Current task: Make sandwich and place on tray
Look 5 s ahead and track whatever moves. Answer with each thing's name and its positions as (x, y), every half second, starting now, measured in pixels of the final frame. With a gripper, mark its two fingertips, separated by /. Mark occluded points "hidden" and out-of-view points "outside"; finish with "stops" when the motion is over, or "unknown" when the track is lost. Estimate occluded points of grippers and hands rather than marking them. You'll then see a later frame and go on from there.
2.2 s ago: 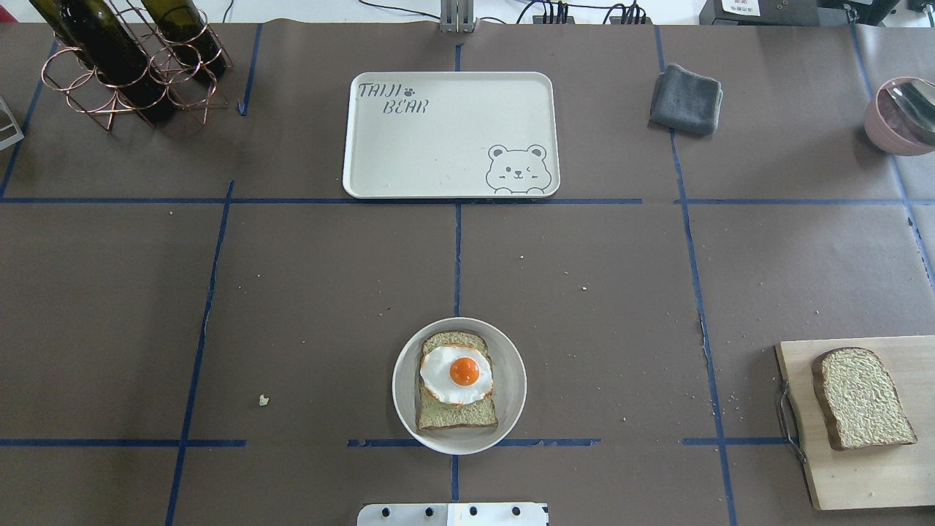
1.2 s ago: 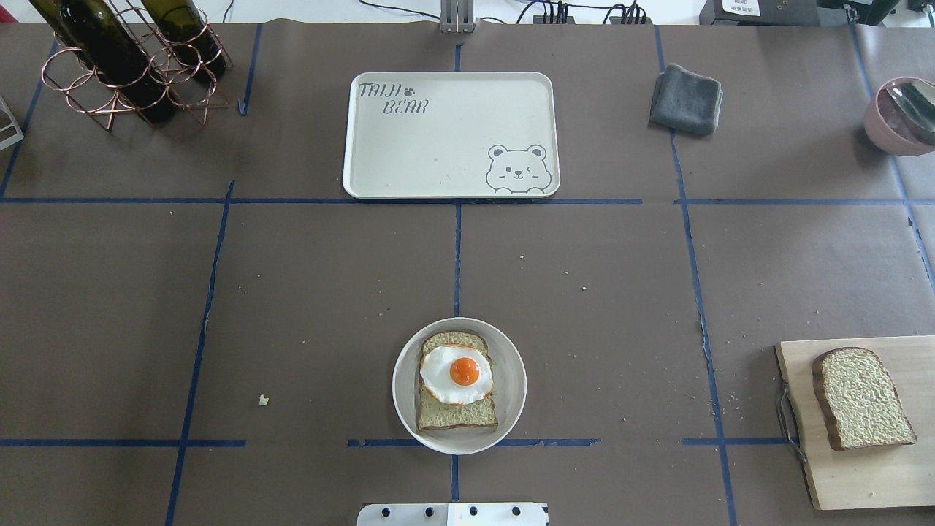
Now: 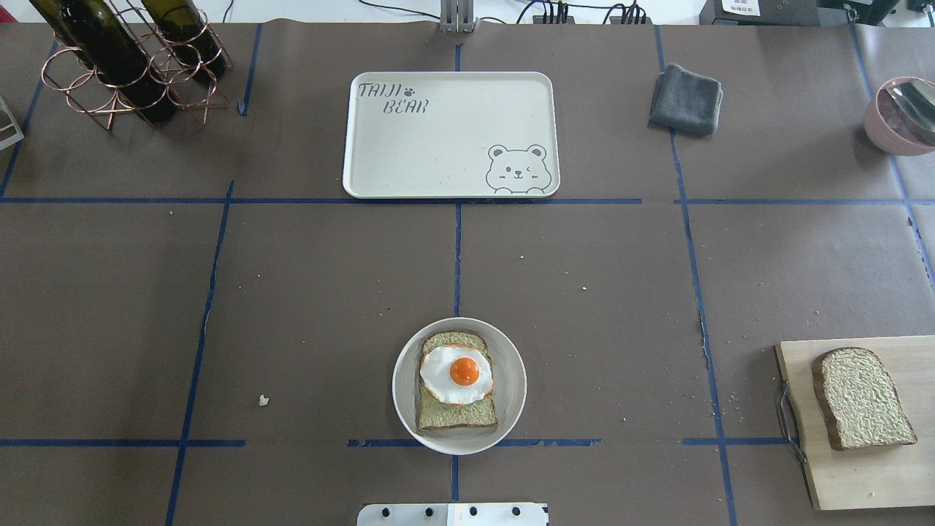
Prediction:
plain bread slice: (863, 399) (863, 399) (863, 399) (863, 399) (863, 399) (863, 399) (856, 406) (844, 410) (809, 372) (698, 325) (570, 328)
robot's right gripper: outside (884, 353)/(922, 349) (855, 364)/(887, 361) (856, 369)/(885, 366) (859, 370)/(885, 368) (867, 370)/(874, 369) (867, 375)/(871, 374) (863, 377)/(864, 377) (843, 344)/(844, 343) (736, 283)/(737, 283) (588, 290)/(590, 290)

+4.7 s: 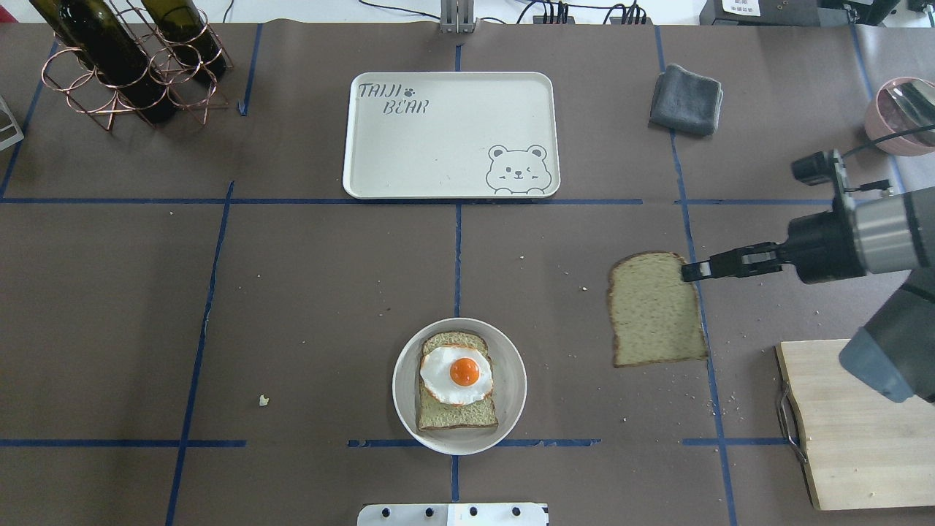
plain bread slice: (654, 310) (528, 337) (467, 356) (457, 362) stops
robot's left gripper: outside outside outside outside outside outside outside outside outside (120, 214)/(148, 243) (210, 284)/(250, 296)
robot's right gripper: (684, 275)/(685, 275) (545, 302)/(546, 302) (489, 331)/(490, 331) (480, 330)/(481, 330) (475, 322)/(499, 320) (514, 260)/(564, 266) (618, 207)/(674, 209) (781, 201)/(836, 186) outside outside outside

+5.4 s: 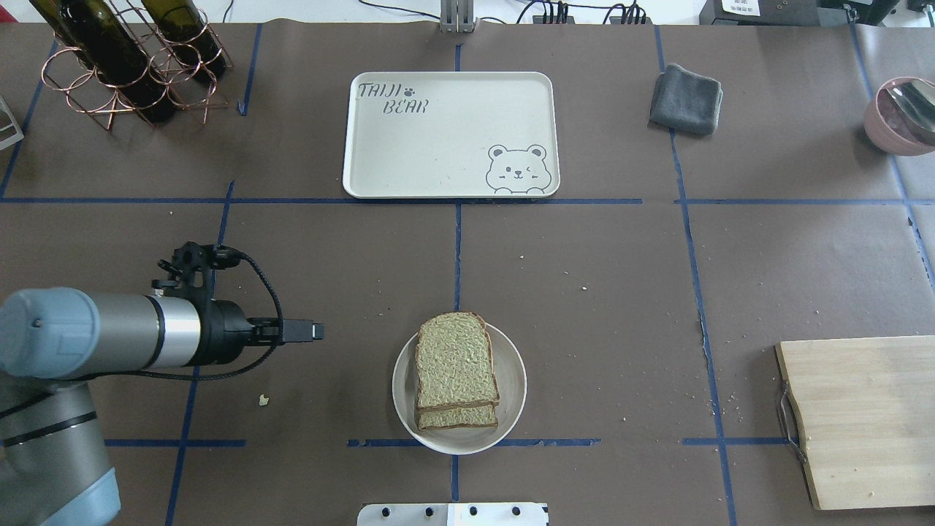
plain bread slice: (454, 362) (454, 362) (454, 362) (454, 362) (457, 359) (462, 330) (465, 228) (465, 123) (461, 92) stops
round white plate: (459, 386) (459, 386) (459, 386) (459, 386) (463, 384) (468, 357) (469, 257) (467, 156) (462, 121) stops
egg-topped bread slice: (457, 381) (457, 381) (457, 381) (457, 381) (461, 380) (465, 352) (467, 253) (466, 151) (462, 117) stops
fried egg: hidden hidden hidden hidden hidden hidden hidden (465, 144) (461, 110) stops
robot's left gripper: (279, 329)/(318, 329) (363, 357)/(389, 354) (383, 371)/(404, 370) (396, 379)/(413, 378) (405, 378)/(407, 378) (408, 362)/(410, 362) (411, 259)/(413, 258) (409, 139)/(411, 139) (411, 111)/(414, 110) (406, 117)/(409, 116) (399, 115)/(423, 113)

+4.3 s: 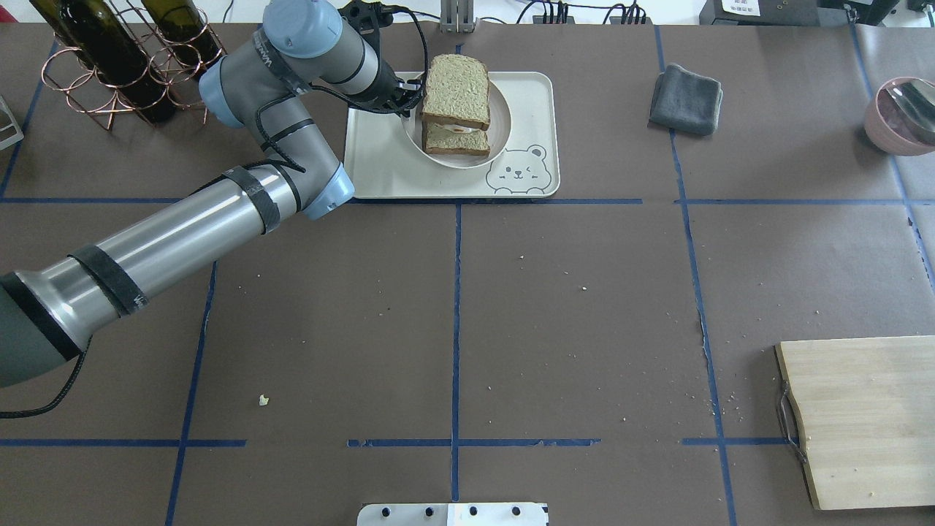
robot's left gripper: (407, 113)/(409, 112) (408, 118)/(411, 118) (375, 99)/(417, 97) (295, 96)/(346, 101) (141, 107)/(196, 131) outside outside outside outside stops

